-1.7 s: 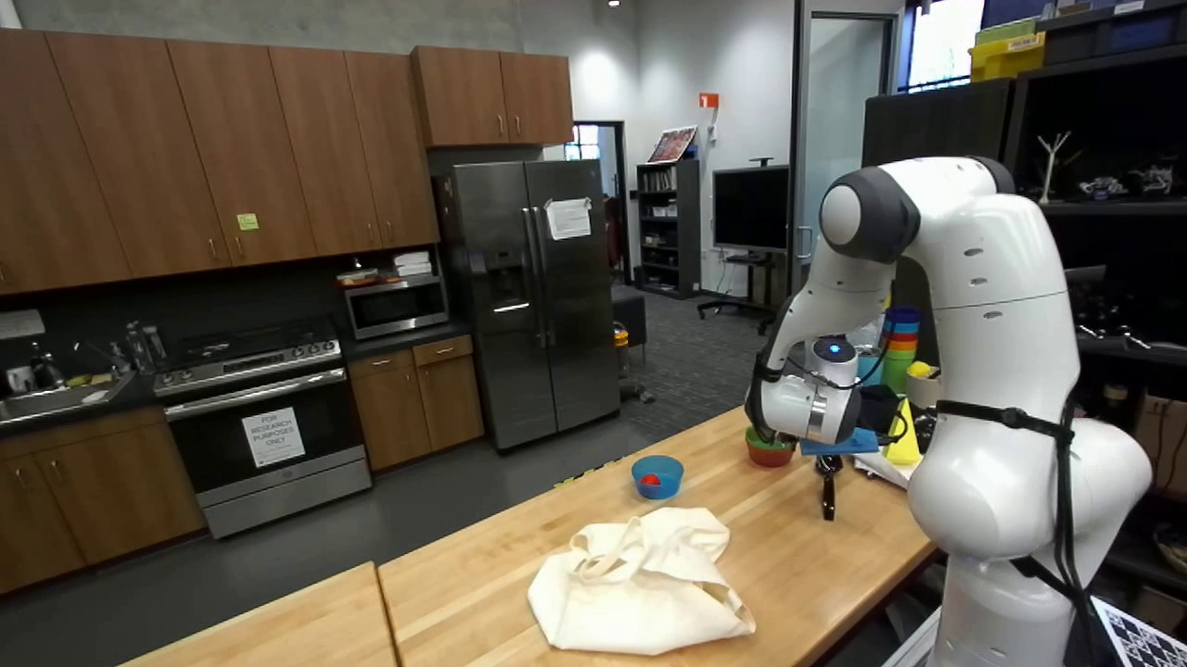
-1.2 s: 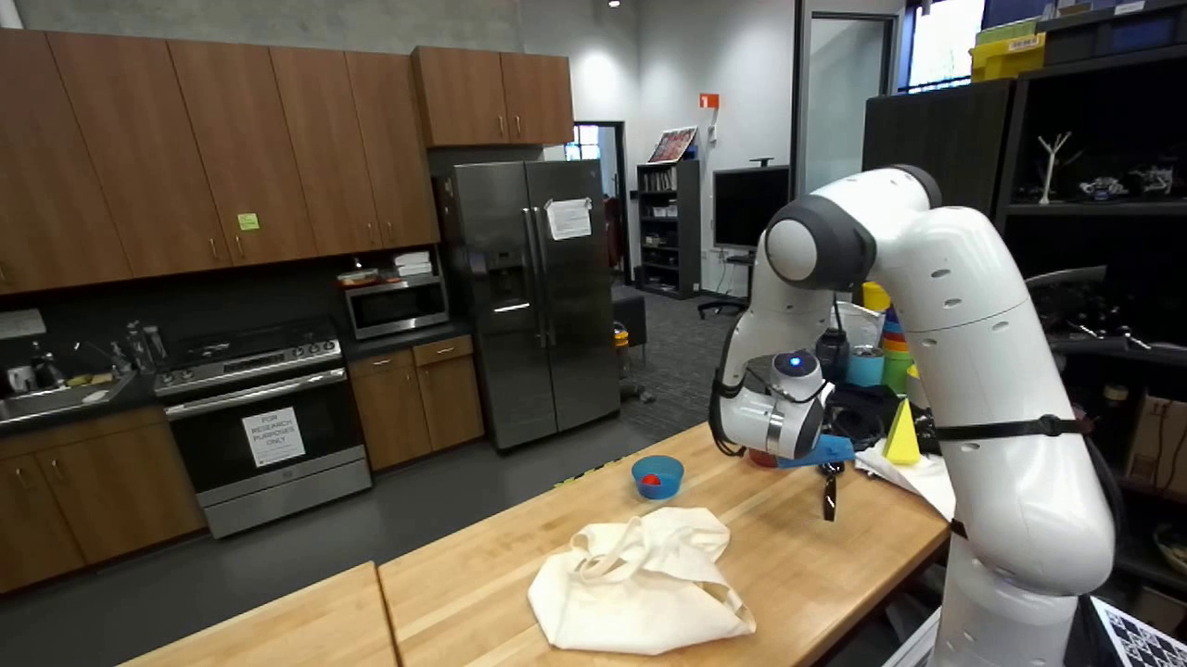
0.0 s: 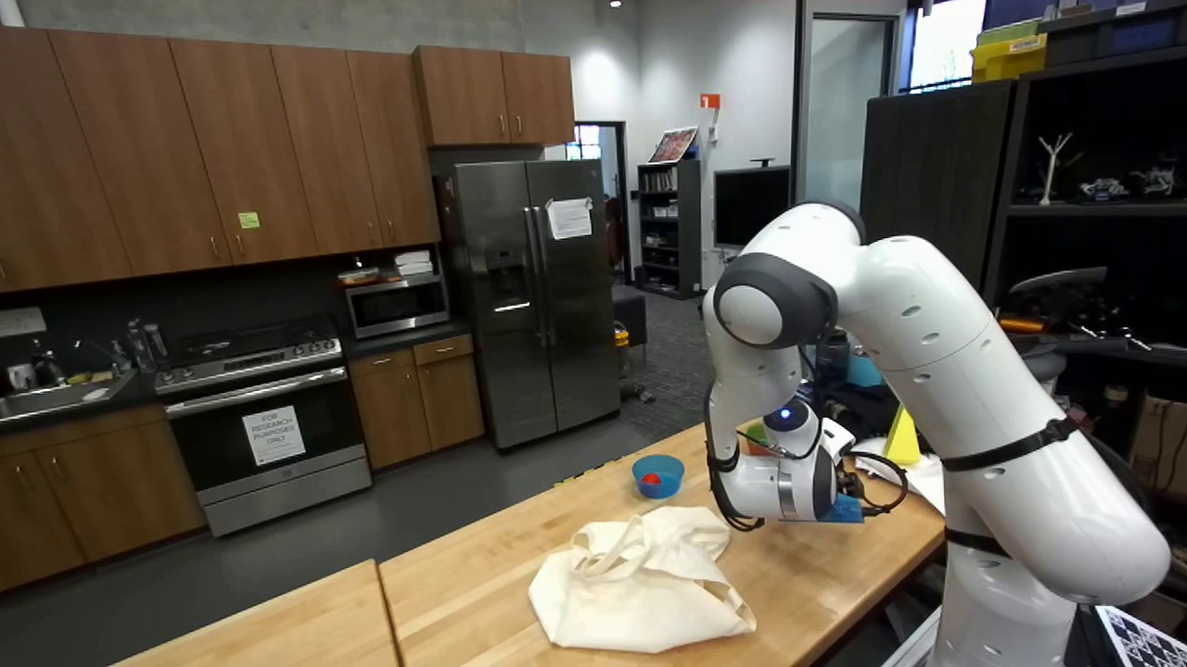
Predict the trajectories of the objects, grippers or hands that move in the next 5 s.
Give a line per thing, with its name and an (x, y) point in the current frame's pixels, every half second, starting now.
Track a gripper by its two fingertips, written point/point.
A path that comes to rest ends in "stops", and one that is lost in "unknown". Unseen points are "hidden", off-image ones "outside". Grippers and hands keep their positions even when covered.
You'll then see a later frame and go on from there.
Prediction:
black serving spoon: hidden (825, 482) (822, 480) (809, 473) (804, 470) (803, 469) (803, 472) (805, 478) (805, 478) (808, 480) (815, 483)
gripper: (848, 503)/(803, 502) (844, 493)/(800, 490) (829, 497)/(795, 492) (797, 488)/(788, 485) (794, 482)/(791, 481) (798, 480)/(796, 480) (801, 490)/(800, 489) (806, 500)/(799, 497) (806, 499)/(799, 496) (812, 501)/(785, 490) (827, 505)/(785, 490)

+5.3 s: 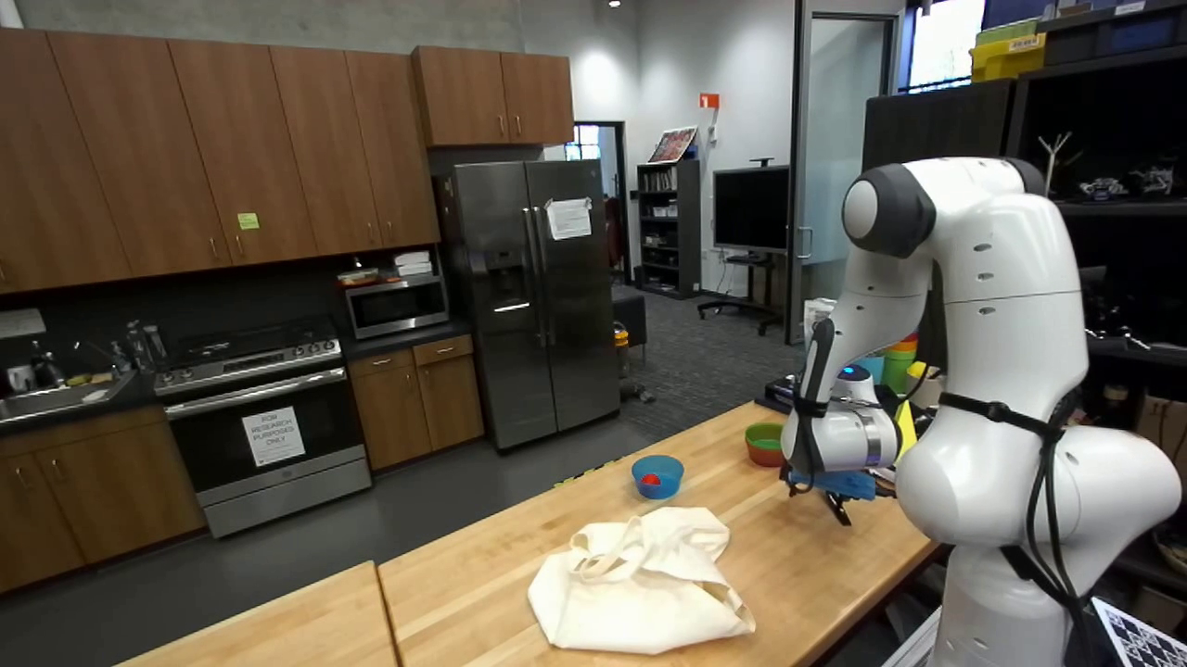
gripper: (835, 506)/(792, 495) (850, 504)/(806, 499) (845, 500)/(803, 503) (840, 512)/(798, 516) (865, 502)/(823, 508) (858, 500)/(817, 508) (835, 508)/(814, 512) (817, 506)/(814, 507) (822, 501)/(805, 504) (841, 492)/(804, 497) (847, 489)/(807, 494)

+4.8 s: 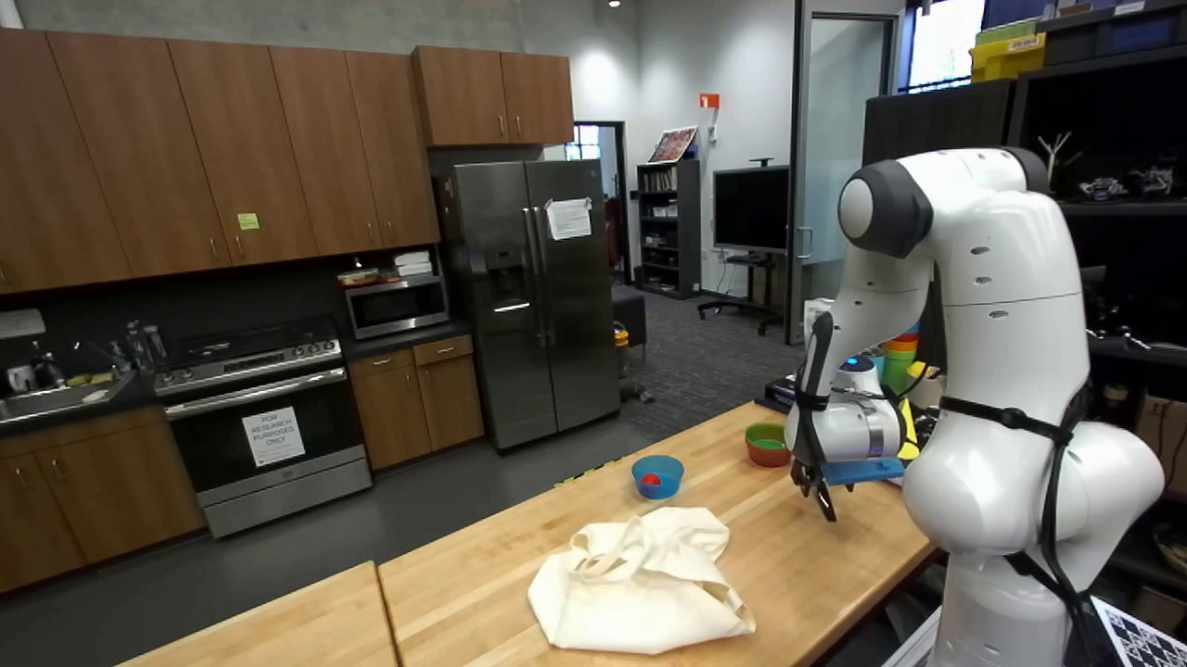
green and red bowl: (770, 445) (770, 445) (770, 445) (770, 445) (770, 445) (770, 445) (770, 445) (770, 445) (769, 444) (760, 442) (739, 441)
gripper: (846, 489)/(806, 494) (849, 486)/(809, 492) (831, 472)/(812, 475) (821, 471)/(792, 475) (830, 487)/(790, 491) (849, 499)/(813, 500) (839, 499)/(819, 499) (840, 495)/(829, 495) (836, 497)/(825, 498) (826, 497)/(815, 498) (803, 497)/(793, 499)

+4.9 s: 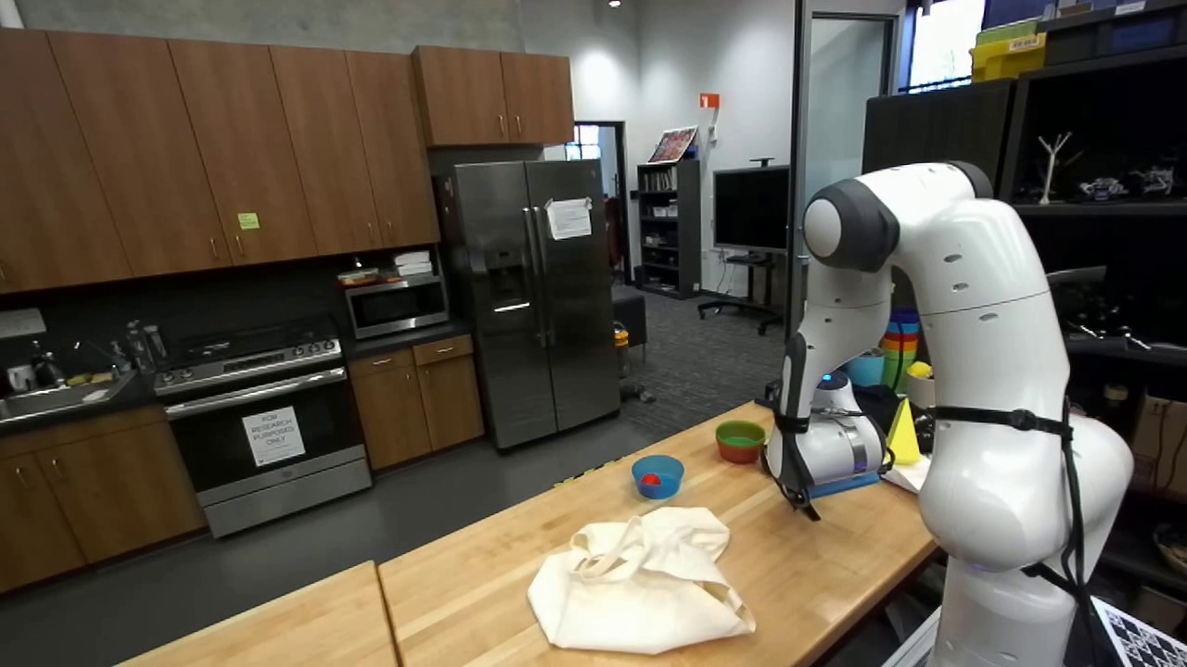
black serving spoon: (792, 482) (788, 476) hidden hidden (800, 463) (820, 455) (838, 437) (836, 433) (835, 429) (814, 409) (770, 393)
gripper: (805, 497)/(795, 499) (800, 488)/(790, 492) (794, 479)/(785, 484) (806, 476)/(798, 482) (839, 478)/(833, 487) (869, 463)/(864, 473) (913, 444)/(910, 455) (921, 426)/(919, 437) (917, 428)/(916, 440) (881, 404)/(881, 416) (806, 374)/(808, 385)

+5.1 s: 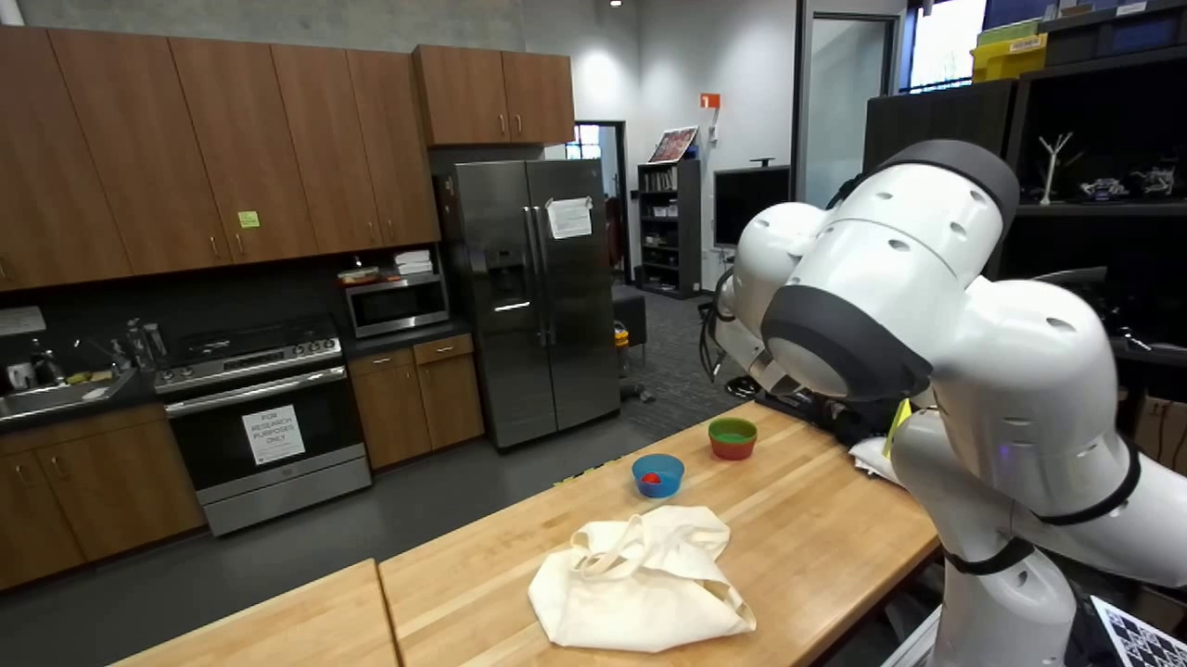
gripper: (800, 373)/(802, 384) (785, 378)/(791, 387) (762, 366)/(769, 374) (734, 363)/(741, 371) (704, 379)/(711, 386) (687, 396)/(694, 403) (691, 412)/(699, 418) (688, 414)/(696, 420) (680, 413)/(688, 419) (680, 424)/(688, 430) (678, 435)/(686, 441)

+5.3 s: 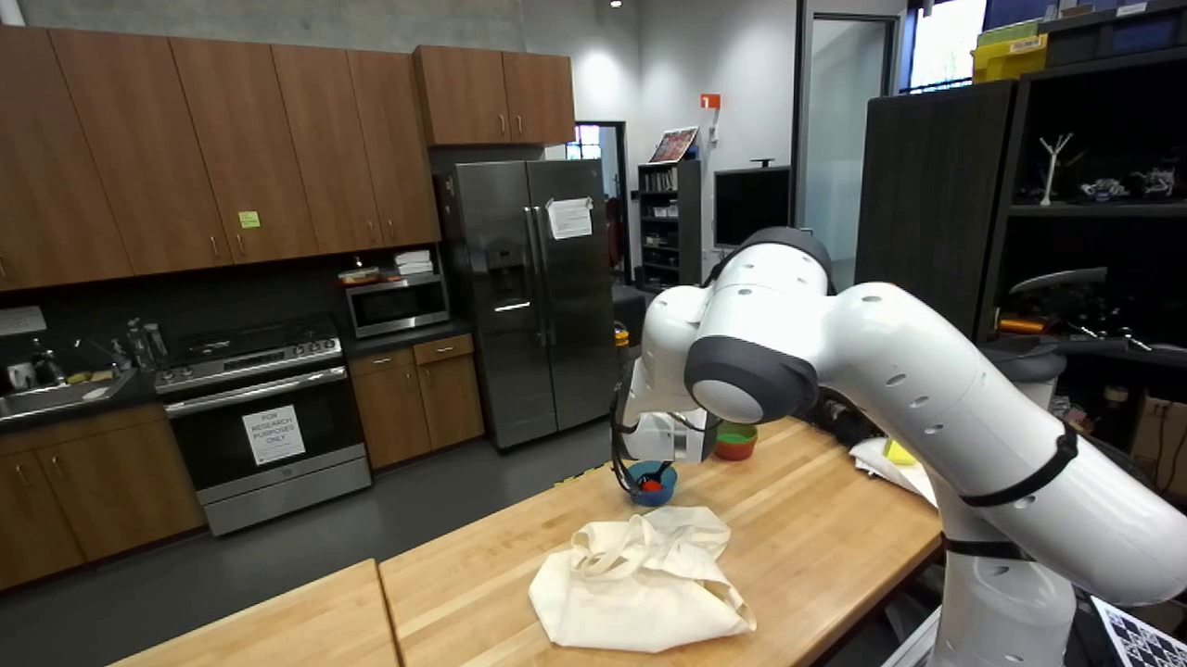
black serving spoon: (664, 469) (665, 472) (660, 467) (656, 457) (674, 441) (686, 435) (696, 432) (723, 423) (747, 416) (768, 410) (773, 405)
red toy strawberry: (651, 485) (645, 487) (643, 480) (637, 467) (654, 448) (666, 441) (677, 438) (704, 428) (730, 418) (750, 412) (756, 406)
gripper: (680, 446)/(687, 452) (684, 454)/(691, 461) (677, 447)/(684, 454) (674, 438)/(680, 446) (694, 424)/(699, 433) (709, 426)/(714, 434) (723, 425)/(727, 435) (751, 417)/(754, 426) (779, 413)/(781, 422) (802, 410)/(803, 419) (808, 407)/(808, 415)

